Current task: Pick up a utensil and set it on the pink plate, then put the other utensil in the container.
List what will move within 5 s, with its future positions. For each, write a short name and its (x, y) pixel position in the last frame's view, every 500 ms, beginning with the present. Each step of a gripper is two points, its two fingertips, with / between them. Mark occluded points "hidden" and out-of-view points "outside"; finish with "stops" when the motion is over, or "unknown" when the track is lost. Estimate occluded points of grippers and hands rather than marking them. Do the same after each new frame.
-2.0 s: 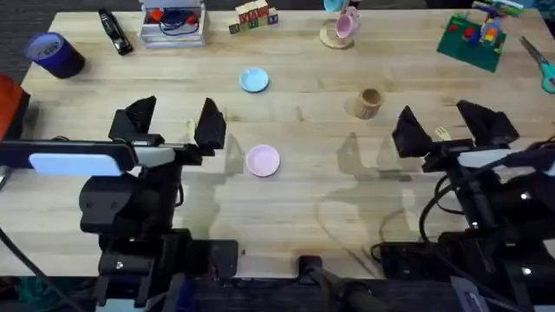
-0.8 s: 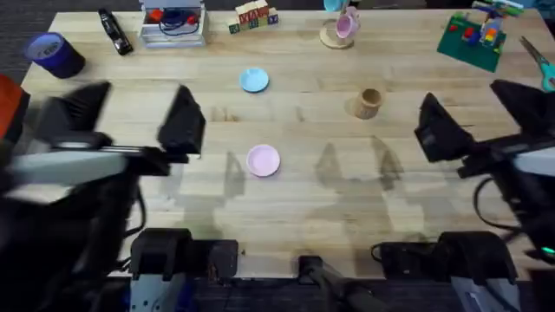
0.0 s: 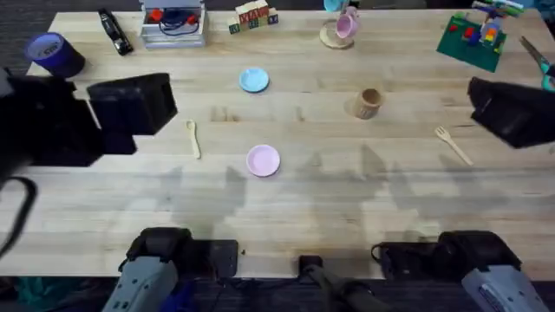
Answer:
robot's left gripper: (72, 82)/(152, 82) (63, 83)/(146, 79) (79, 77)/(156, 73) (119, 118)/(180, 110) (158, 129)/(204, 122) (172, 131)/(213, 125) (175, 135)/(212, 127) (177, 140)/(214, 130) (179, 140)/(215, 130) (181, 139)/(215, 130) (201, 130)/(202, 129)
robot's right gripper: (479, 77)/(551, 67) (491, 76)/outside (489, 74)/outside (486, 81)/outside stops

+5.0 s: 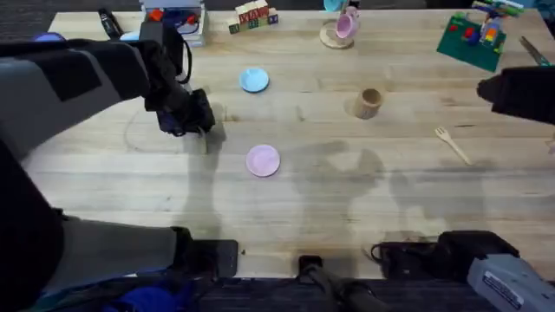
wooden spoon: (200, 135) (197, 145) (212, 145) (228, 145) (244, 146) (254, 147) (264, 148) (262, 155) (261, 160) stops
robot's left gripper: (201, 130)/(202, 129) (196, 140)/(196, 140) (196, 132)/(196, 132) (228, 135)/(228, 135) (248, 136)/(248, 136) (265, 142)/(265, 142) (268, 141)/(268, 141) (266, 149)/(266, 149) (263, 155)/(263, 155) (259, 152)/(270, 155) (253, 141)/(281, 147)

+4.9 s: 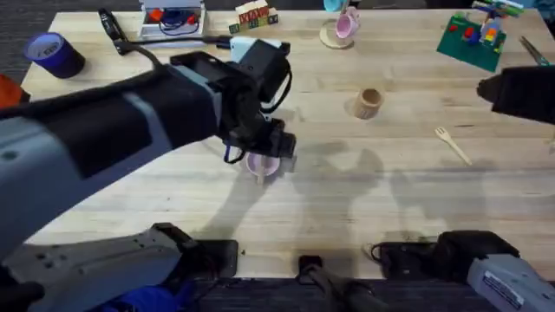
robot's left gripper: (255, 147)/(277, 151) (246, 128)/(288, 139) (241, 88)/(293, 101) (235, 90)/(287, 107) (255, 69)/(297, 113) (278, 71)/(313, 116) (287, 83)/(318, 124) (288, 78)/(319, 120) stops
robot's right gripper: (486, 81)/outside (486, 81)/outside (486, 81)/outside (486, 81)/outside (484, 88)/outside (474, 105)/(543, 83) (457, 109)/(504, 92) (458, 117)/(495, 99) (444, 125)/(475, 109) (433, 150)/(464, 135) (441, 142)/(471, 126)

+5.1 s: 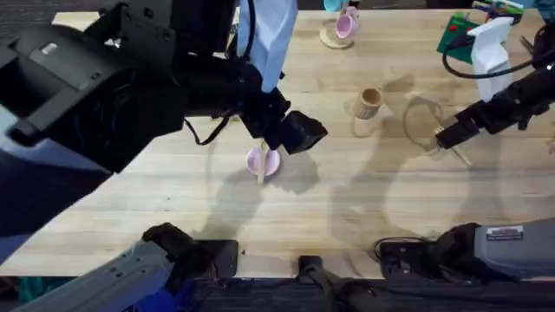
wooden fork: (453, 145) (453, 145) (452, 145) (451, 145) (450, 145) (449, 145) (464, 123) (461, 93) (446, 73) (437, 57) (428, 46)
robot's right gripper: (440, 142)/(471, 126) (435, 147)/(465, 131) (433, 148)/(462, 132) (433, 147)/(462, 133) (446, 137)/(447, 137) (447, 143)/(447, 143) (470, 118)/(470, 118) (464, 87)/(464, 87) (442, 61)/(442, 61) (445, 36)/(445, 36) (433, 40)/(433, 40)

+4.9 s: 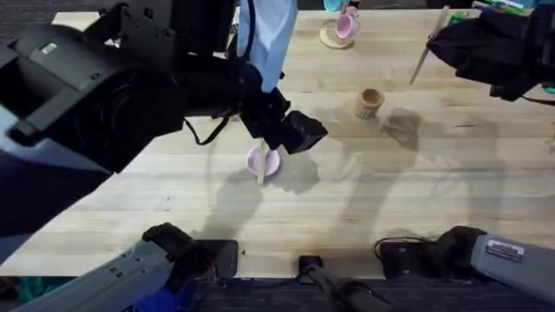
wooden fork: (430, 44) (420, 51) (407, 56) (391, 64) (386, 70) (383, 74) (380, 78) (378, 81) (375, 87) (366, 94) (363, 95)
robot's right gripper: (435, 38)/(435, 38) (425, 46)/(425, 46) (411, 50)/(411, 50) (395, 59)/(395, 59) (391, 61)/(391, 61) (385, 71)/(385, 70) (384, 70)/(384, 70) (384, 70)/(384, 70) (378, 82)/(380, 76) (376, 93)/(381, 66) (378, 91)/(381, 70)

